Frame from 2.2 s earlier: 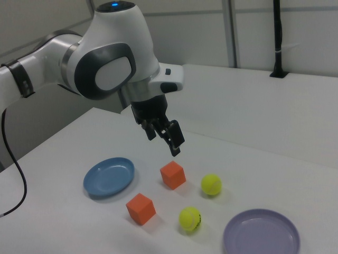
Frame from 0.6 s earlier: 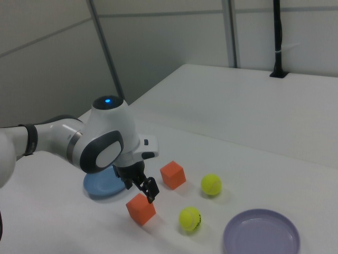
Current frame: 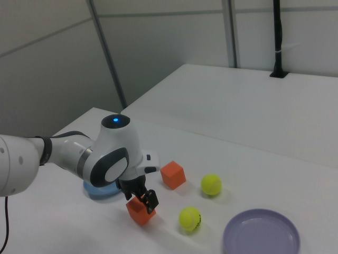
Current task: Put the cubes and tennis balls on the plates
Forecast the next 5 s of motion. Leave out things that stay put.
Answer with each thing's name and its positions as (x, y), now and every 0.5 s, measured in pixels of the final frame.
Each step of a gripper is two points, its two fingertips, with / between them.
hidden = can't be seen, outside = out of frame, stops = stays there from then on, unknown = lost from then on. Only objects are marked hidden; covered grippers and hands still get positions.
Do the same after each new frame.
orange cube: (141, 209) (133, 195) (125, 180) (117, 166) (115, 171) (114, 175) (112, 178) stops
gripper: (151, 212)/(131, 200) (150, 214)/(131, 202) (148, 206)/(135, 198) (124, 170)/(111, 164) (119, 173)/(106, 169) (120, 179)/(107, 175) (120, 175)/(102, 168) (142, 154)/(126, 144) (170, 161)/(156, 149) (170, 165)/(155, 152) (171, 174)/(155, 161)

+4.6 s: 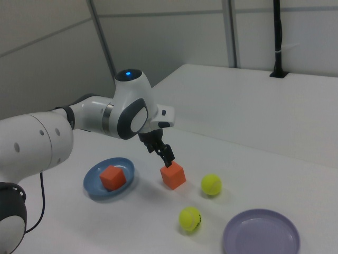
orange cube: (173, 175) (173, 175) (172, 174) (170, 167) (168, 160) (156, 154) (110, 149) (106, 164) stops
gripper: (170, 166)/(154, 153) (172, 175)/(156, 161) (175, 177)/(159, 164) (180, 181)/(164, 168) (177, 185)/(163, 173) (163, 157)/(152, 150) (116, 156)/(104, 152) (112, 169)/(100, 165) (114, 172)/(101, 168) (114, 161)/(97, 155) (139, 155)/(121, 145)

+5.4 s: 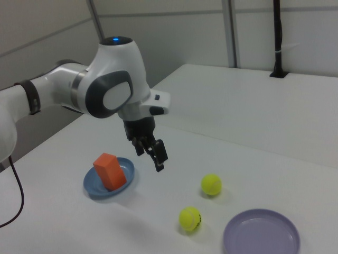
yellow tennis ball: (190, 219) (190, 219) (190, 219) (190, 219) (196, 215) (203, 211) (210, 206) (218, 213) (228, 223) (237, 232) (237, 232)
gripper: (161, 170)/(143, 155) (178, 194)/(161, 177) (197, 211)/(180, 192) (199, 224)/(183, 205) (202, 230)/(185, 212) (201, 233)/(188, 219) (212, 219)/(199, 206) (248, 233)/(233, 217) (252, 243)/(236, 227) (257, 232)/(235, 211) (227, 187)/(207, 173)

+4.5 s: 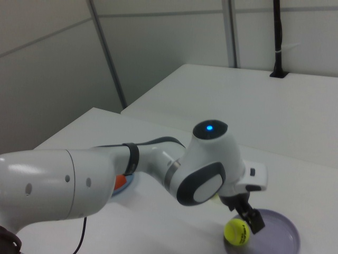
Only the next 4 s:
yellow tennis ball: hidden hidden (211, 185) (219, 186) (234, 188) (248, 190) (260, 210) (273, 234) (282, 232)
gripper: (257, 232)/(235, 211) (227, 187)/(207, 173) (222, 188)/(202, 175) (218, 191)/(199, 179) (219, 187)/(205, 178) (250, 188)/(234, 177) (273, 234)/(256, 219) (264, 230)/(242, 209) (186, 165)/(166, 151)

